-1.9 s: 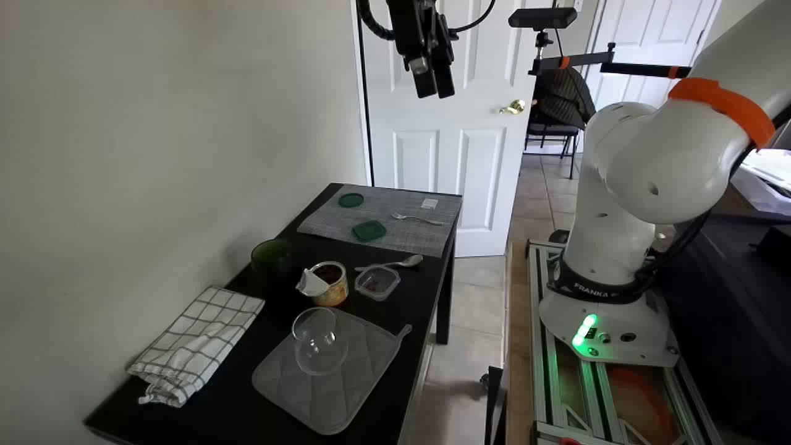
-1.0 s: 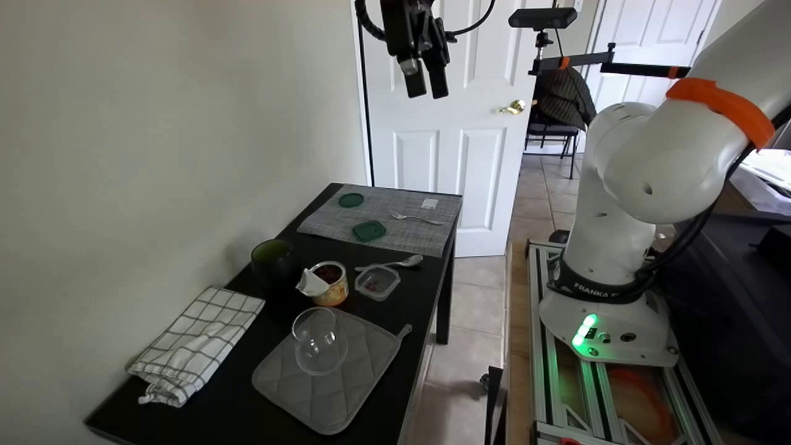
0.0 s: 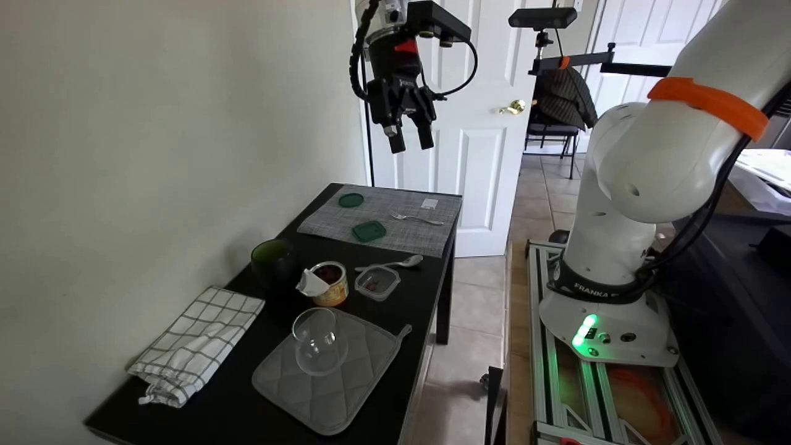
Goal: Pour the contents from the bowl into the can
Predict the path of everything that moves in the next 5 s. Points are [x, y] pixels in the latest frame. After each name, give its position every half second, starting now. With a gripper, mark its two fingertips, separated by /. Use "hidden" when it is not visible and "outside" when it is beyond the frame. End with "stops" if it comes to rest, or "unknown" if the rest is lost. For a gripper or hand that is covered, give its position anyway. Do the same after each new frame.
clear square plastic container: [377, 283] [377, 283] [377, 283] [377, 283] [377, 283] [377, 283] [377, 282] [374, 274] [367, 267] [360, 260] [352, 252]
gripper: [428, 149]/[401, 153] [406, 176]/[384, 181] [408, 219]/[384, 228] [407, 225]/[382, 235] [399, 243]/[374, 255] [396, 264]/[378, 275] [390, 274]/[384, 279] [387, 267]/[385, 268] [388, 246]/[386, 247] [386, 239]/[384, 240] [366, 243]/[364, 245]

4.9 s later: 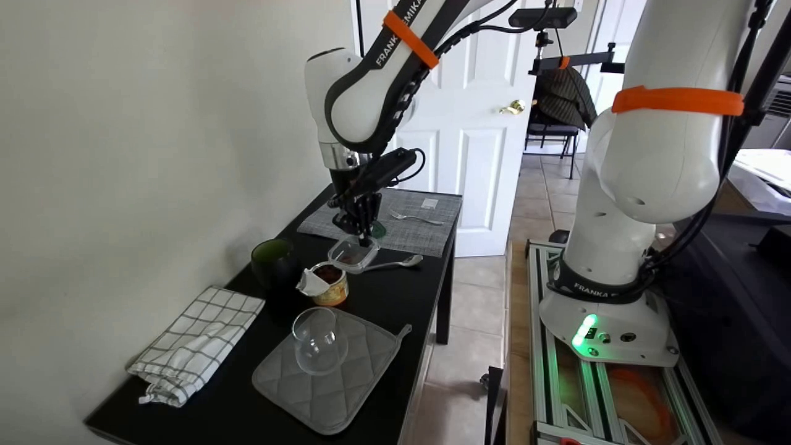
clear square plastic container: [353, 253] [341, 240] [332, 231] [335, 239] [340, 248] [340, 251] [335, 249] [333, 247] [334, 243] [333, 236] [331, 227]
gripper: [367, 243]/[366, 245] [356, 238]/[354, 239] [344, 212]/[342, 214] [349, 227]/[348, 229] [356, 224]/[355, 227] [345, 228]/[344, 231] [340, 221]/[339, 224] [337, 221]/[337, 224] [334, 216]/[334, 219] [329, 212]/[329, 215] [322, 206]/[323, 209]

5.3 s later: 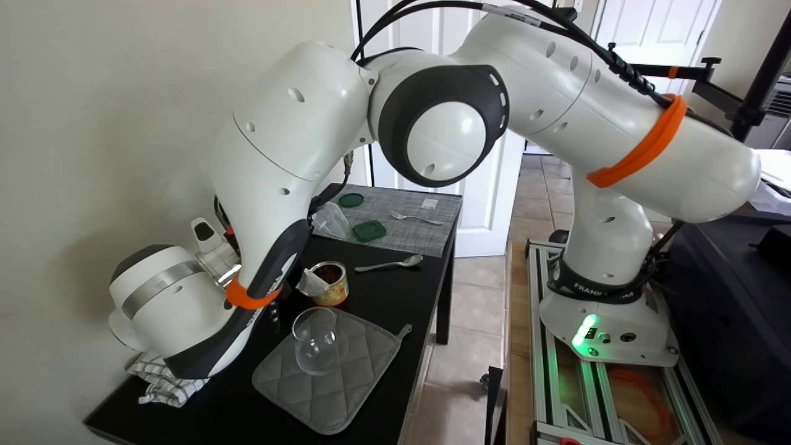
clear square plastic container: [330, 221] [315, 224] [329, 218] [345, 213] [353, 204] [361, 191] [377, 177] [360, 187] [343, 197] [327, 207] [334, 213]
gripper: [318, 197]/[320, 200] [306, 200]/[307, 203] [317, 177]/[317, 181] [353, 188]/[352, 191] [363, 189]/[361, 192] [390, 164]/[387, 166] [398, 167]/[395, 169] [382, 175]/[380, 176] [349, 198]/[347, 199] [344, 208]/[341, 208] [351, 211]/[349, 211]

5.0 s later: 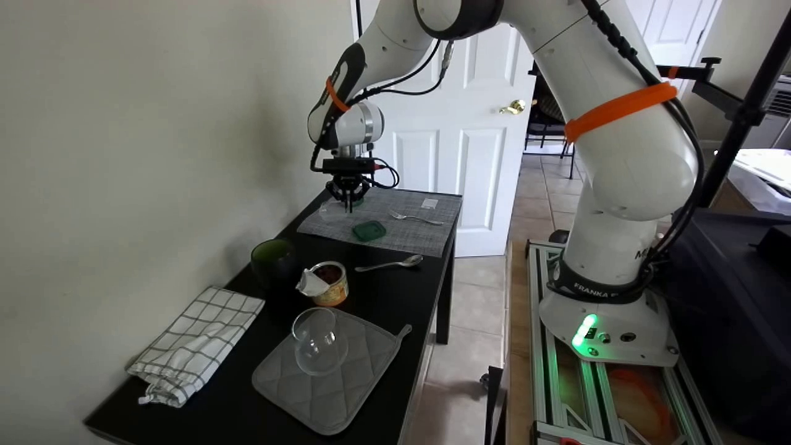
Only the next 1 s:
gripper: [351, 211]/[349, 211] [358, 214]/[348, 213] [368, 196]/[342, 200]

